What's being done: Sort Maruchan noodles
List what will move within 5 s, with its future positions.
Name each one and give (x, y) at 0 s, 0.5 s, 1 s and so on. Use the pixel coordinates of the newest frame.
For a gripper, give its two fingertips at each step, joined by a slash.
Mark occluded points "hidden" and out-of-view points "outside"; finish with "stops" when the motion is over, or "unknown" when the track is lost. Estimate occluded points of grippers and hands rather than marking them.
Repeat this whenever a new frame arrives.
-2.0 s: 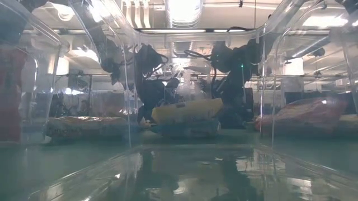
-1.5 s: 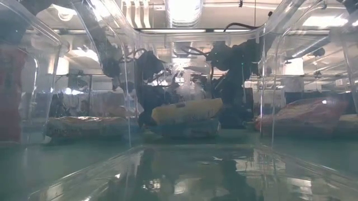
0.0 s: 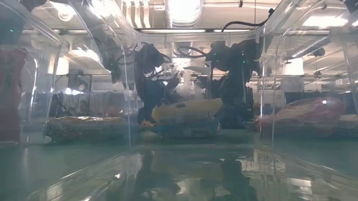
left gripper: (161, 116)/(149, 122) (159, 122)/(144, 127) (162, 121)/(144, 128) (169, 116)/(145, 127) (175, 112)/(145, 126) stops
right gripper: (211, 116)/(222, 122) (211, 116)/(222, 122) (211, 116)/(222, 122) (215, 114)/(224, 119) (218, 113)/(227, 118) (222, 115)/(233, 121) (223, 113)/(237, 118) (225, 103)/(243, 107) (213, 102)/(239, 111) (216, 114)/(232, 122) (211, 114)/(223, 121)

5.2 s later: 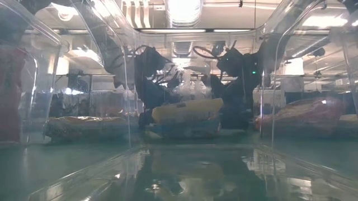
blue and yellow beef ramen packet: (194, 121) (194, 119) (198, 115) (212, 78) (218, 29) (218, 11) (207, 8) (201, 14) (197, 22) (197, 38) (200, 60)
left gripper: (173, 113)/(143, 125) (158, 118)/(141, 124) (158, 112)/(143, 115) (171, 91)/(158, 91) (177, 67)/(168, 72) (173, 50)/(168, 50) (171, 28)/(168, 35) (167, 17)/(165, 26) (164, 9)/(162, 18) (163, 10)/(160, 21) (163, 18)/(160, 32)
right gripper: (209, 114)/(219, 121) (215, 116)/(222, 119) (218, 112)/(224, 114) (217, 73)/(221, 78) (218, 20)/(221, 26) (218, 0)/(223, 0) outside outside outside outside (210, 45)/(214, 41)

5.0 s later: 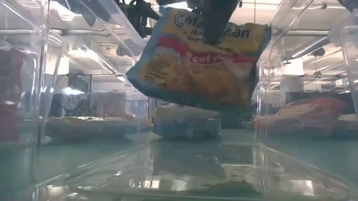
blue and yellow beef ramen packet: (200, 60) (197, 78) (194, 97) (193, 100) stops
left gripper: (163, 18)/(160, 32) (167, 21)/(164, 32) (171, 23)/(169, 32) (168, 30)/(166, 39) (152, 50)/(145, 56) (136, 79)/(118, 86) (139, 100)/(117, 107) (151, 105)/(135, 111) (152, 110)/(138, 116) (154, 114)/(140, 120) (156, 114)/(140, 121)
right gripper: (210, 45)/(214, 41) (203, 55)/(207, 52) (196, 66)/(200, 63) outside (204, 61)/(218, 56) (205, 78)/(221, 75) (206, 98)/(225, 99) (210, 108)/(229, 111) (210, 112)/(226, 116) (210, 116)/(225, 119) (210, 115)/(223, 118)

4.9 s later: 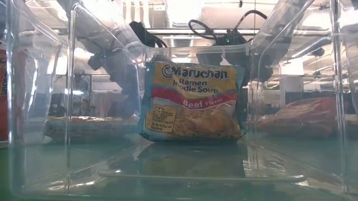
yellow ramen packet: hidden hidden hidden hidden hidden hidden hidden hidden (248, 56) (280, 26) (305, 14)
left gripper: (156, 114)/(140, 121) (157, 114)/(141, 121) (157, 114)/(141, 120) (157, 114)/(141, 119) (158, 110)/(143, 114) (161, 96)/(149, 100) (163, 79)/(153, 84) stops
right gripper: (210, 115)/(224, 118) (210, 114)/(220, 117) (211, 113)/(218, 116) (211, 113)/(217, 116) (211, 112)/(217, 115) (214, 108)/(220, 111) (221, 93)/(227, 96) (231, 71)/(236, 73) (249, 44)/(253, 46) (284, 16)/(288, 18) (321, 7)/(326, 9)

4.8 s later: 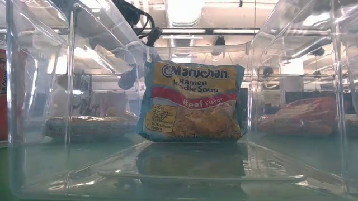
left gripper: (162, 80)/(152, 85) (162, 80)/(152, 85) (161, 81)/(151, 87) (160, 83)/(150, 88) (161, 82)/(151, 88) (168, 81)/(157, 86) (179, 88)/(164, 93) (171, 97)/(156, 102) (167, 100)/(152, 105) (171, 98)/(155, 103) (175, 96)/(160, 101)
right gripper: (310, 3)/(315, 5) (338, 14)/(343, 16) (340, 16)/(348, 16) (339, 15)/(350, 15) (314, 12)/(328, 8) (272, 33)/(288, 30) (262, 73)/(277, 76) (251, 89)/(272, 92) (252, 105)/(275, 101) (267, 110)/(287, 107) (282, 114)/(298, 113)

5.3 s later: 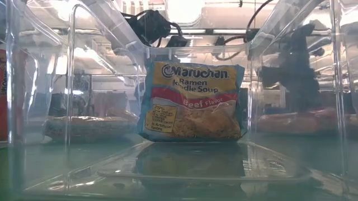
red ramen packet: (299, 123) (273, 123) (273, 123) (249, 123) hidden hidden hidden hidden hidden (215, 123) (215, 123)
left gripper: (178, 95)/(163, 99) (180, 90)/(167, 95) (181, 87)/(168, 92) (181, 87)/(168, 92) (178, 95)/(164, 99) (175, 103)/(159, 107) (175, 109)/(158, 113) (176, 114)/(159, 117) (178, 117)/(159, 121) stops
right gripper: (291, 116)/(305, 116) (268, 113)/(280, 113) (274, 111)/(283, 111) (268, 122)/(281, 123) (252, 119)/(264, 121) (236, 117)/(247, 119) (232, 118)/(244, 120) (238, 121)/(250, 122) (240, 123)/(253, 123) (230, 117)/(243, 118) (230, 113)/(243, 115)

